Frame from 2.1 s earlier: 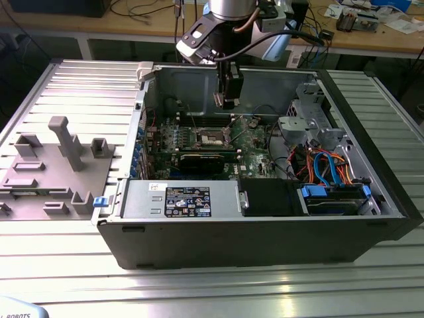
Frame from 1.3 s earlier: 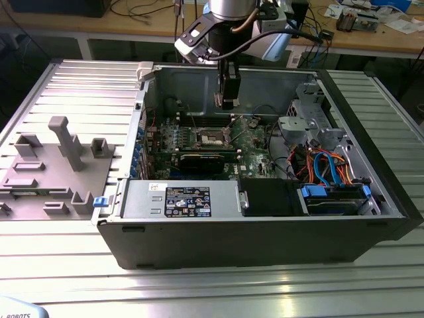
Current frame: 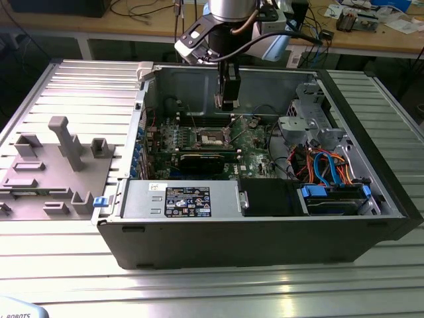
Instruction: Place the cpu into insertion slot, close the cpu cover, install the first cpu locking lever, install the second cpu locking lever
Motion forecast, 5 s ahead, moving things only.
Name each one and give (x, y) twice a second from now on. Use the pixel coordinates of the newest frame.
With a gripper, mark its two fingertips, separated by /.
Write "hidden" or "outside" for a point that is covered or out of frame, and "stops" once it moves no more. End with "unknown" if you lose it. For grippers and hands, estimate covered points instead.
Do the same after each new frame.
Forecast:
cpu chip: (227, 102) (227, 102) (227, 103) (227, 103) (227, 103) (227, 104) (227, 104) (226, 106) (226, 107) (226, 108) (225, 112)
gripper: (226, 110)/(225, 97) (226, 110)/(224, 97) (226, 111)/(224, 97) (226, 111)/(224, 98) (226, 111)/(224, 98) (226, 112)/(224, 98) (226, 112)/(224, 99) (226, 114)/(224, 101) (226, 115)/(224, 102) (226, 115)/(224, 102) (225, 120)/(223, 107)

